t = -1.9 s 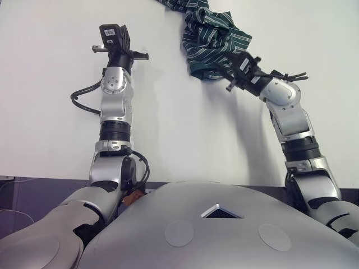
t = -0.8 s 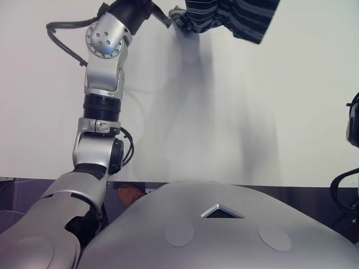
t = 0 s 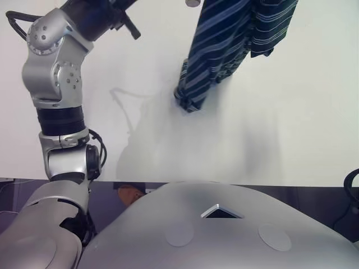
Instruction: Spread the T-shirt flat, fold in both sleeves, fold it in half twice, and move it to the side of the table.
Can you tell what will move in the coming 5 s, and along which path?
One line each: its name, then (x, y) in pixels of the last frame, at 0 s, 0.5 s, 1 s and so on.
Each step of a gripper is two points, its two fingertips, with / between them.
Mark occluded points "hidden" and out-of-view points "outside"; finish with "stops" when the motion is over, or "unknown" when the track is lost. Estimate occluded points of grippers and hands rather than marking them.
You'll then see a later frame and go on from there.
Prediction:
green striped T-shirt: (230, 36) (238, 62) (238, 62) (225, 44) (192, 12) (188, 20) (196, 53) (198, 90) (207, 98) (211, 101) (210, 100)
left gripper: outside (200, 44)/(203, 57) (201, 58)/(202, 65) (202, 67)/(202, 70) outside (140, 24)/(140, 27) (143, 56)/(142, 63) (148, 110)/(146, 122) (144, 111)/(143, 117) (152, 52)/(150, 56) (170, 44)/(166, 50)
right gripper: outside (279, 15)/(278, 11) (277, 17)/(276, 13) (276, 19)/(275, 15) outside (259, 55)/(259, 51) (256, 70)/(257, 63) (251, 96)/(255, 83) (269, 111)/(270, 105) (267, 82)/(267, 80) (254, 51)/(254, 49)

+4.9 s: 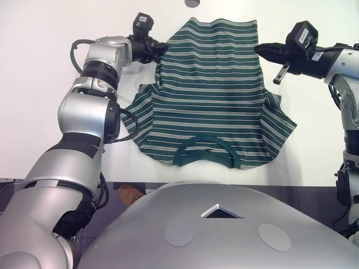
green striped T-shirt: (210, 100) (210, 99) (212, 101) (213, 104) (212, 103) (209, 98) (206, 96) (212, 94) (215, 92) (218, 90) (220, 88)
left gripper: (169, 45)/(165, 52) (173, 38)/(172, 42) (191, 48)/(189, 52) (206, 58)/(203, 61) (199, 57)/(195, 61) (166, 35)/(164, 40) (135, 40)/(133, 44) (123, 101)/(127, 106) (146, 102)/(149, 106) (170, 102)/(171, 106) (187, 100)/(186, 103)
right gripper: (255, 50)/(255, 47) (252, 58)/(252, 55) (248, 65)/(248, 62) (245, 72)/(245, 69) (243, 75)/(243, 73) (237, 88)/(237, 85) (232, 76)/(233, 73) (225, 52)/(227, 49) (234, 47)/(238, 43) (243, 43)/(250, 37) (256, 47)/(265, 41)

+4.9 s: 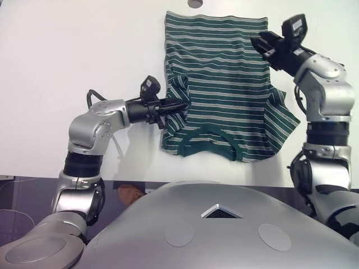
green striped T-shirt: (220, 89) (219, 88) (217, 87) (215, 86) (213, 85) (213, 85) (207, 99) (196, 92) (194, 75) (194, 70) (194, 64)
left gripper: (189, 103)/(188, 106) (179, 88)/(180, 92) (171, 77)/(173, 82) (171, 78)/(173, 83) (171, 84)/(172, 89) (171, 104)/(169, 114) (164, 138)/(162, 146) (147, 106)/(147, 109) (146, 71)/(146, 74) (154, 73)/(154, 76) (163, 75)/(162, 78)
right gripper: (250, 39)/(259, 32) (278, 79)/(286, 73) (294, 112)/(300, 106) (259, 116)/(262, 111) (232, 120)/(233, 117) (241, 130)/(241, 125) (248, 148)/(248, 143) (240, 102)/(240, 99) (234, 64)/(234, 60) (236, 64)/(236, 60) (238, 64)/(238, 61)

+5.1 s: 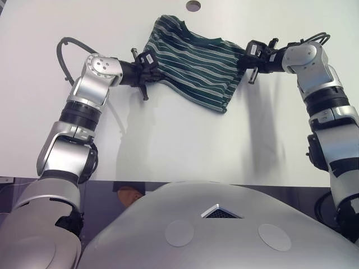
green striped T-shirt: (194, 63) (181, 66) (180, 67) (179, 67) (179, 68) (186, 70) (189, 67) (186, 62) (187, 62) (188, 62) (255, 49)
left gripper: (164, 75)/(163, 78) (148, 49)/(148, 54) (154, 77)/(157, 87) (151, 86)/(154, 99) (159, 99)/(160, 108) (163, 89)/(163, 93) (157, 57)/(161, 62) (146, 26)/(159, 35) (160, 58)/(165, 63) (172, 83)/(171, 86) (144, 0)/(146, 1)
right gripper: (238, 64)/(238, 61) (223, 65)/(225, 59) (227, 86)/(229, 76) (228, 93)/(229, 85) (227, 94)/(228, 90) (231, 84)/(231, 80) (226, 57)/(229, 51) (220, 35)/(229, 25) (206, 31)/(209, 23) (188, 33)/(186, 27) (257, 48)/(259, 43)

